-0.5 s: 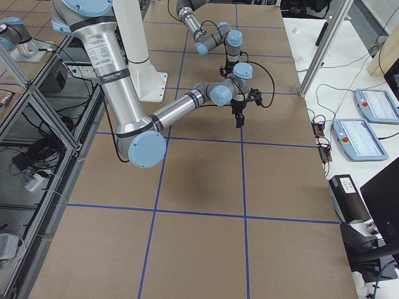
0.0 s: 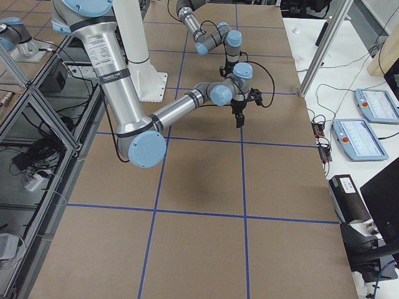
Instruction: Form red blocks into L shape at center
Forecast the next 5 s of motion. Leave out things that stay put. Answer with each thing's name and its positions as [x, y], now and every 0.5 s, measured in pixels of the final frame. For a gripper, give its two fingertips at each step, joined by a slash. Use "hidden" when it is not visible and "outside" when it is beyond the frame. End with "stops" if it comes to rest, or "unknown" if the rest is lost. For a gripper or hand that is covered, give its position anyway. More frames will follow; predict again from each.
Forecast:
robot's left gripper: [225, 81]/[233, 83] [226, 81]/[233, 83] [226, 81]/[234, 83] [226, 81]/[234, 82] [225, 80]/[235, 82] [226, 73]/[239, 75] [231, 59]/[244, 62] [229, 36]/[236, 43] [229, 12]/[231, 20] outside outside
robot's right gripper: [234, 114]/[238, 127] [234, 114]/[238, 127] [234, 114]/[238, 127] [234, 114]/[238, 127] [234, 114]/[238, 127] [235, 111]/[239, 124] [238, 110]/[243, 122] [246, 117]/[250, 131] [250, 136]/[254, 150] [245, 161]/[249, 180] [239, 176]/[240, 197]

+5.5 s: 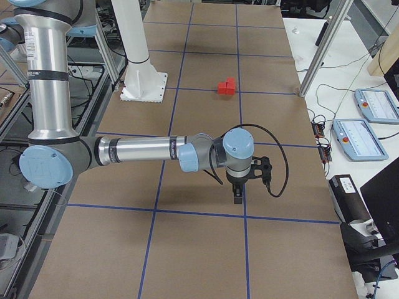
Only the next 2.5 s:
robot's right gripper: [237, 177]/[238, 199] [235, 178]/[234, 200] [232, 179]/[230, 200] [227, 183]/[225, 204] [221, 186]/[218, 208] [219, 188]/[216, 209]

